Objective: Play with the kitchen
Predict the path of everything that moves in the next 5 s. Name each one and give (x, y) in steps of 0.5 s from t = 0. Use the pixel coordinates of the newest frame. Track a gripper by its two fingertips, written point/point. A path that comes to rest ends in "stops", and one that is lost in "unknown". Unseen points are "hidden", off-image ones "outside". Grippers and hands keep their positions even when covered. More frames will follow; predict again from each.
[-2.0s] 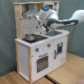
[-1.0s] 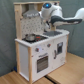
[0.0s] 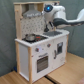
gripper: (47, 21)/(49, 28) (49, 20)/(52, 27) (52, 18)/(54, 26) (53, 17)/(56, 25) (53, 15)/(55, 24) (51, 13)/(54, 21) (50, 11)/(54, 19) (47, 10)/(52, 17) (44, 13)/(49, 19) (40, 18)/(46, 23) (37, 22)/(43, 26)

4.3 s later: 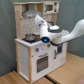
gripper: (41, 16)/(47, 21) (38, 21)/(44, 25) (34, 26)/(41, 28) (32, 30)/(39, 32) (31, 36)/(37, 36) (31, 41)/(37, 40) (33, 45)/(39, 44) (36, 48)/(41, 45) (36, 49)/(41, 47) (34, 51)/(40, 49) (33, 51)/(38, 49)

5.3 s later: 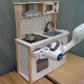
gripper: (36, 50)/(36, 50) (36, 50)/(36, 50) (36, 50)/(36, 50) (36, 50)/(36, 50) (36, 50)/(36, 50) (36, 50)/(36, 50) (36, 50)/(36, 50) (35, 49)/(37, 51) (35, 49)/(39, 53) (36, 46)/(39, 50) (35, 40)/(39, 44)

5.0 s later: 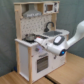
gripper: (35, 40)/(39, 44) (35, 33)/(38, 37) (36, 29)/(40, 34) (38, 25)/(42, 31) (39, 23)/(43, 30) (39, 23)/(43, 30) (39, 23)/(42, 31) (37, 25)/(40, 32) (36, 26)/(39, 33) (36, 27)/(38, 34) (36, 27)/(38, 34)

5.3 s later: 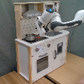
gripper: (36, 29)/(38, 35) (36, 29)/(38, 35) (35, 31)/(37, 36) (33, 32)/(36, 37) (32, 32)/(35, 37) (33, 33)/(36, 37) (34, 34)/(37, 37) (32, 35)/(36, 39) (31, 35)/(36, 38) (31, 36)/(37, 39) (32, 37)/(38, 39)

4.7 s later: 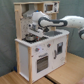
small steel pot: (30, 37) (31, 37) (32, 37) (34, 36) (37, 34) (40, 32) (42, 31) (45, 30) (46, 30) (48, 30) (49, 30)
gripper: (32, 37)/(37, 39) (34, 38)/(36, 39) (36, 38)/(36, 38) (38, 37)/(38, 37) (41, 35)/(41, 35) (44, 32)/(44, 32) (47, 30)/(47, 30) (50, 29)/(50, 29) (52, 28)/(52, 28) (53, 28)/(53, 28) (54, 29)/(54, 29)

